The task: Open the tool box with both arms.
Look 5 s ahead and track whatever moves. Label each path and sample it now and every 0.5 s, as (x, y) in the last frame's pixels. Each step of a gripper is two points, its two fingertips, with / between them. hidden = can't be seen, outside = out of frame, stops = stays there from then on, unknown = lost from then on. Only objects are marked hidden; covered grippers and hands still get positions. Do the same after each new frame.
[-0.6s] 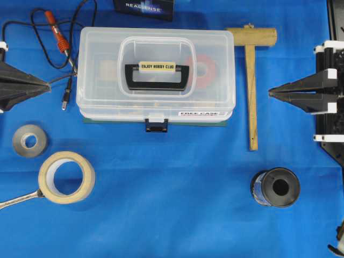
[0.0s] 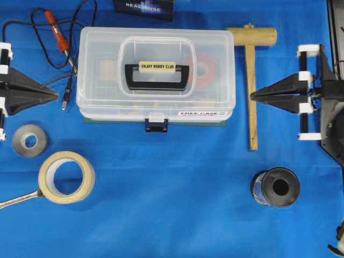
translucent plastic tool box lid: (156, 70) (156, 70) (156, 70) (156, 70) (156, 70) (156, 69) (157, 67) (158, 60) (158, 48) (159, 34) (160, 20)
robot's left gripper: (56, 95)/(56, 98) (57, 87)/(56, 126) (60, 74)/(63, 109) (61, 64)/(66, 99) (73, 58)/(79, 93) (75, 56)/(82, 91) (75, 51)/(82, 87) (71, 38)/(80, 76) (65, 17)/(78, 54) outside/(77, 35) outside/(80, 10)
robot's right gripper: (253, 101)/(253, 95) (242, 128)/(243, 90) (239, 109)/(244, 74) (238, 101)/(245, 67) (233, 99)/(240, 65) (232, 98)/(239, 64) (233, 94)/(241, 58) (238, 82)/(247, 46) (240, 61)/(253, 26) (241, 41)/(258, 7) (243, 21)/outside

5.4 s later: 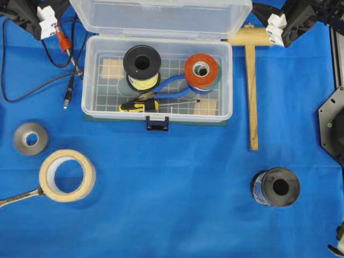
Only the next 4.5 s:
translucent plastic tool box lid: (160, 11) (159, 6) (157, 4) stops
robot's left gripper: outside outside outside outside outside/(62, 21) (58, 50)/(64, 90) (54, 61)/(57, 101) (38, 70)/(40, 110) (38, 77)/(38, 116) unknown
robot's right gripper: (242, 7)/outside outside outside outside (248, 22)/outside (231, 96)/(237, 58) (242, 111)/(245, 73) (266, 117)/(268, 79) (266, 122)/(268, 86) unknown

